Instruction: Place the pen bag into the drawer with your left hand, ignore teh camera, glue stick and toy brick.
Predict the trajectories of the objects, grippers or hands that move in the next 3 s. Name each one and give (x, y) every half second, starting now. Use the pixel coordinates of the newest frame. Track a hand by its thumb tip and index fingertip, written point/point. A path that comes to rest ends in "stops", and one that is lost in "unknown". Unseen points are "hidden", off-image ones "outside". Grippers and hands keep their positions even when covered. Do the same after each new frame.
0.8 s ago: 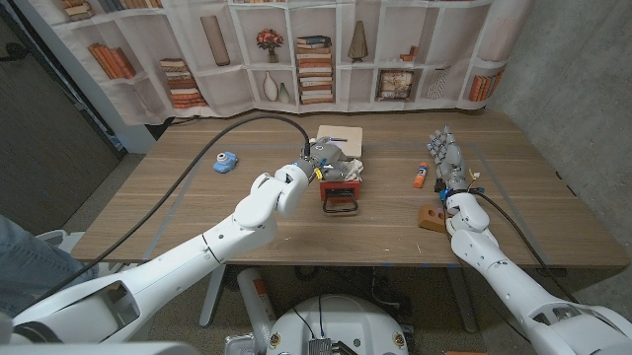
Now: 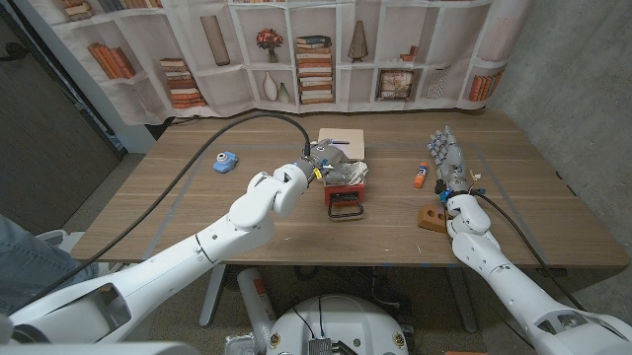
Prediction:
white patterned pen bag: (347, 173) (347, 171) (346, 171) (345, 170) (343, 169) (339, 166) (335, 163)
left robot hand: (346, 180)/(352, 165) (347, 177)/(349, 160) (350, 172)/(350, 158) (349, 167)/(350, 155) (349, 165)/(350, 152) (349, 159)/(348, 145) (351, 148)/(346, 135)

